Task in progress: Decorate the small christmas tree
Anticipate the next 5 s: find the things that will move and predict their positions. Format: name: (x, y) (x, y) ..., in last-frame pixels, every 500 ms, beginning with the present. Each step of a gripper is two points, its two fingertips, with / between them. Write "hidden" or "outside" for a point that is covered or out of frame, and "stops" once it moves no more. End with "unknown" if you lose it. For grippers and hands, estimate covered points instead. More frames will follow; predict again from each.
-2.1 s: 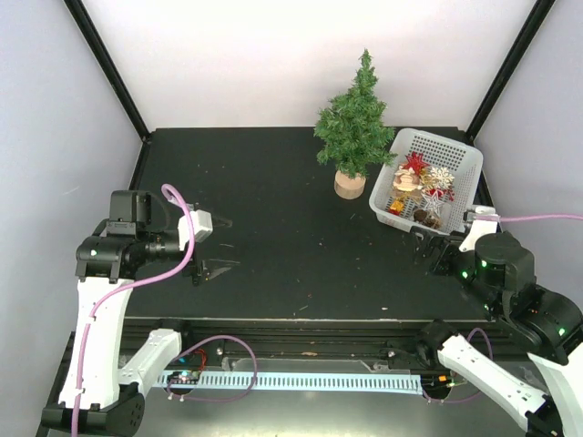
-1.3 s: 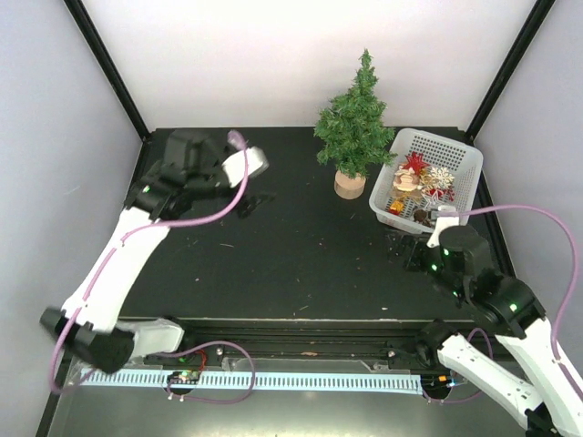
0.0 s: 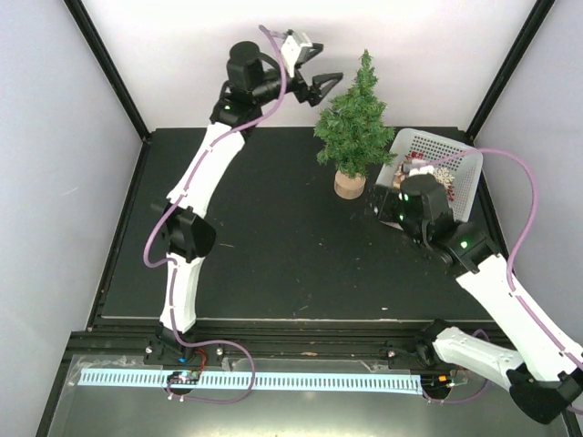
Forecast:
small green Christmas tree: (353, 133) (353, 133) (353, 133) (353, 133) (354, 133) (354, 133) (339, 146) (315, 168) (298, 192) (302, 197) (301, 198)
robot's left gripper: (320, 48)/(340, 75) (267, 108)/(286, 127) (257, 157)/(273, 179) (249, 158)/(265, 179) (246, 162)/(261, 181) (239, 166)/(254, 182) (237, 167)/(253, 181) (229, 167)/(247, 183) (221, 165)/(241, 180) stops
robot's right gripper: (368, 187)/(405, 192) (356, 103)/(397, 105) (357, 63)/(397, 65) (346, 60)/(383, 59) (369, 53)/(372, 53) (369, 51)/(369, 51) (354, 56)/(354, 56) (322, 71)/(322, 71) (294, 98)/(294, 97) (299, 116)/(306, 113) (305, 105)/(342, 97)

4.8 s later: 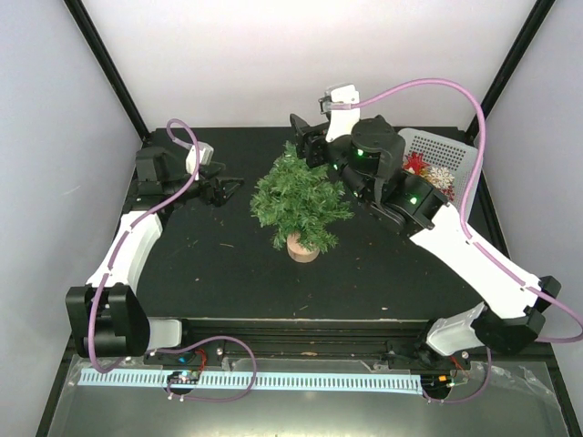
white plastic ornament basket: (426, 184) (426, 184) (426, 184) (423, 187) (405, 204) (392, 221) (392, 224) (393, 225) (395, 227) (400, 234) (400, 234)
red star tree topper: (415, 163) hidden hidden (410, 165) (389, 179) (376, 194) (376, 198) (376, 198) (375, 200) (371, 209) (371, 209)
robot's left gripper: (223, 167)/(242, 181) (219, 166)/(239, 180) (213, 166)/(233, 179) (216, 173)/(234, 184) (216, 173)/(234, 185) (212, 173)/(232, 187) stops
robot's right gripper: (292, 117)/(324, 107) (360, 86)/(400, 91) (383, 184)/(406, 193) (373, 202)/(395, 212) (352, 230)/(373, 237) (349, 256)/(372, 261) (340, 241)/(365, 246) (333, 245)/(358, 251) (339, 257)/(364, 262) (353, 272)/(379, 278) (375, 217)/(398, 230)

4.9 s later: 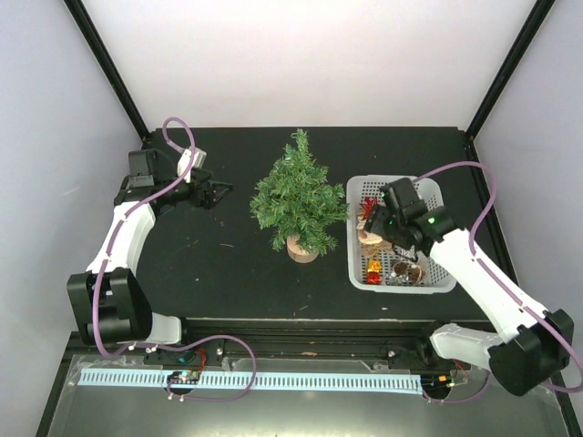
red star tree topper: (371, 209) (371, 209) (371, 209) (371, 209) (371, 211) (373, 211) (378, 207) (389, 194) (403, 193) (392, 194) (351, 220)
robot's left gripper: (211, 175)/(231, 187) (213, 177)/(232, 188) (213, 177)/(232, 188) (214, 178)/(233, 188) (214, 178)/(233, 188) (214, 178)/(232, 189) (213, 176)/(231, 187) (206, 160)/(228, 182) (228, 158)/(252, 201) (236, 173)/(255, 221) (250, 196)/(260, 243)
robot's right gripper: (369, 221)/(393, 232) (380, 204)/(394, 216) (382, 196)/(394, 207) (381, 199)/(391, 207) (381, 204)/(386, 209) (383, 204)/(383, 204) (386, 193)/(386, 193) (400, 183)/(400, 183) (419, 176)/(419, 176) (409, 179)/(409, 179) (335, 175)/(335, 175)

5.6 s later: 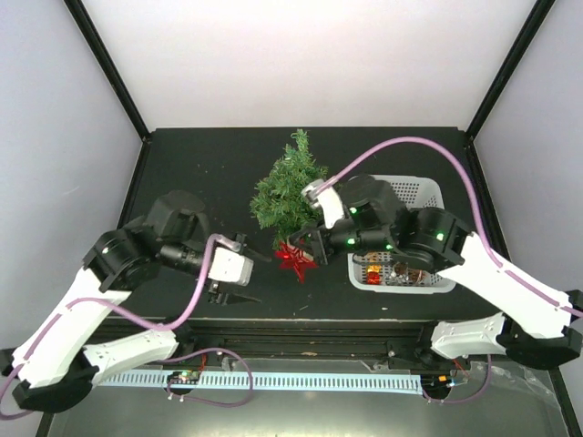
red star tree topper: (295, 259) (289, 291) (286, 303) (287, 308) (289, 311) (290, 311) (291, 248) (287, 229) (294, 189) (303, 140) (303, 117)
robot's left gripper: (270, 259)/(261, 300) (273, 272)/(259, 313) (275, 278)/(265, 307) (275, 299)/(272, 304) (273, 305)/(273, 306) (274, 307)/(274, 308) (273, 250)/(273, 251) (272, 233)/(271, 233) (275, 219)/(268, 237) (258, 175)/(266, 204) (238, 159)/(258, 187)
robot's right gripper: (291, 240)/(291, 240) (284, 274)/(284, 274) (279, 286)/(279, 286) (280, 290)/(280, 290) (279, 293)/(279, 293) (302, 271)/(314, 258) (285, 259)/(297, 246) (285, 228)/(291, 221) (291, 216)/(291, 216) (308, 125)/(308, 125) (296, 123)/(296, 123)

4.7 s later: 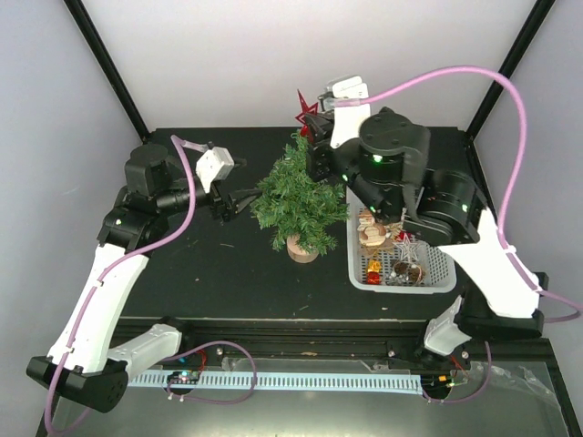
robot's right gripper: (308, 117)/(308, 117) (300, 121)/(300, 121) (312, 113)/(312, 113) (305, 109)/(305, 109) (303, 112)/(303, 112) (307, 111)/(307, 111) (308, 110)/(308, 110) (304, 113)/(304, 113) (304, 122)/(304, 122) (306, 123)/(306, 123) (299, 129)/(310, 125)

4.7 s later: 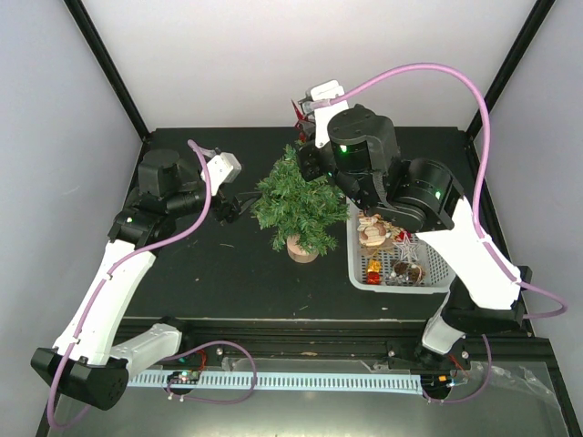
red star tree topper: (302, 121) (299, 117) (304, 110) (305, 108) (307, 112) (320, 139) (291, 192) (269, 227) stops
robot's left gripper: (241, 168)/(260, 193) (242, 169)/(261, 195) (242, 169)/(261, 195) (243, 169)/(262, 195) (244, 169)/(262, 195) (233, 146)/(255, 176) (252, 175)/(257, 213) (256, 202)/(251, 236) (257, 216)/(253, 234) (258, 226)/(257, 233) (259, 224)/(259, 226)
robot's right gripper: (303, 124)/(305, 123) (300, 128)/(310, 124) (308, 122)/(308, 122) (303, 122)/(303, 122) (309, 122)/(309, 122) (349, 140)/(349, 140) (267, 226)/(267, 226) (276, 234)/(276, 234) (276, 235)/(276, 235) (274, 236)/(274, 236) (273, 239)/(278, 229)

